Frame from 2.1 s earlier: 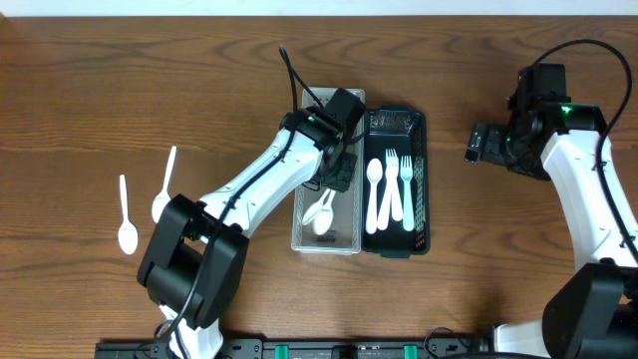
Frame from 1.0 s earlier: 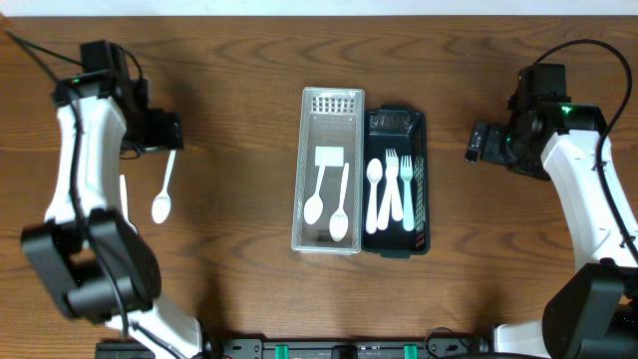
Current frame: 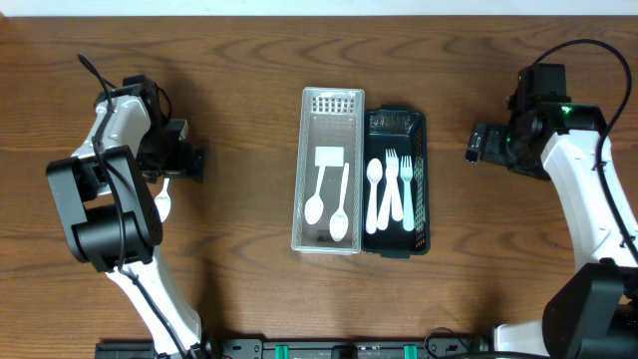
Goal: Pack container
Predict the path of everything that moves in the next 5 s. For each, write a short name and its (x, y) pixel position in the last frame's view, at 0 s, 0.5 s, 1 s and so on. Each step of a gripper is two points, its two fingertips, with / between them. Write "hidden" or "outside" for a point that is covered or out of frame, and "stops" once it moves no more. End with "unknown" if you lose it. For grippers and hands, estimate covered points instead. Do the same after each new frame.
white plastic spoon: (165, 184) (168, 185) (174, 186) hidden hidden (223, 164) (223, 164) (223, 164) (223, 164) (221, 167) (269, 163)
robot's left gripper: (157, 182)/(200, 181) (169, 186)/(182, 186) (176, 186)/(177, 186) (201, 170)/(201, 170) (295, 155)/(296, 155) (204, 121)/(244, 121) (191, 148)/(227, 140) (203, 170)/(236, 161) (217, 169)/(225, 167) (221, 171)/(222, 171) (274, 131)/(275, 131)

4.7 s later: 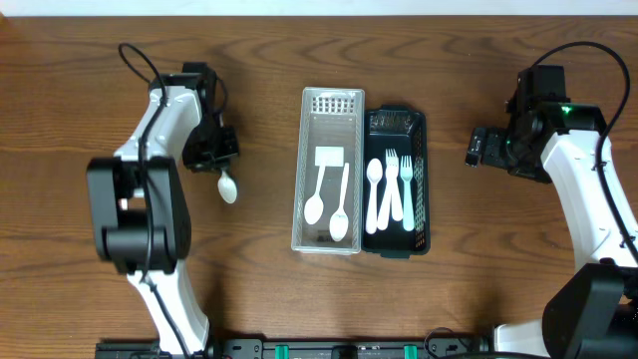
white plastic spoon: (221, 169) (301, 159) (330, 165) (333, 177) stops
white plastic spoon: (127, 215) (127, 215) (127, 215) (127, 215) (127, 215) (127, 215) (127, 215) (128, 215) (129, 215) (143, 210) (233, 165)
robot's left gripper: (223, 169)/(224, 169) (318, 137)/(319, 137) (324, 164)/(332, 166) (267, 143)/(302, 149) (74, 172)/(118, 144) (99, 218)/(135, 192) (112, 226)/(147, 202) (124, 219)/(137, 210) (132, 214)/(133, 214) (144, 214)/(145, 213) (232, 139)/(233, 139)

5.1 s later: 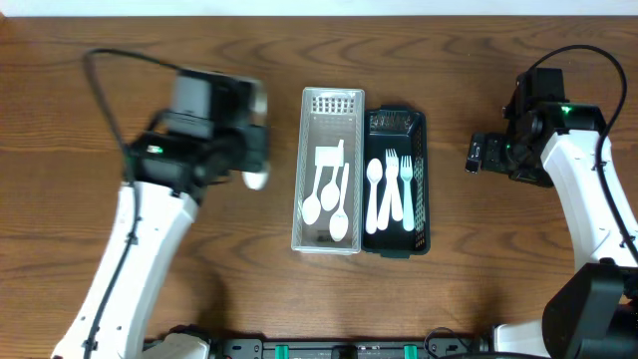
white plastic spoon: (255, 154) (308, 178) (320, 180) stops
robot's left gripper: (262, 142)/(263, 142) (325, 172)/(326, 172) (312, 163)/(343, 176) (224, 103)/(278, 111) (157, 107)/(212, 102) (147, 145)/(209, 140) (157, 231)/(214, 227) (157, 242)/(214, 239) stops
robot's right gripper: (472, 164)/(523, 176) (472, 165)/(523, 176) (472, 166)/(523, 177) (470, 119)/(520, 129) (475, 98)/(528, 106) (498, 169)/(557, 182) (495, 220)/(553, 235) (494, 221)/(551, 236) (496, 228)/(554, 242) (475, 196)/(533, 195) (463, 201)/(518, 198)

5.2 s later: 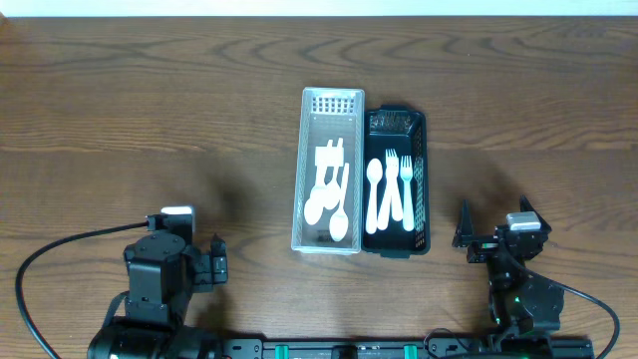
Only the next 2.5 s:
robot's left gripper: (157, 242)/(213, 239) (157, 242)/(213, 239) (132, 249)/(189, 234) (145, 209)/(199, 199) (154, 207)/(207, 200) (155, 207)/(208, 200)

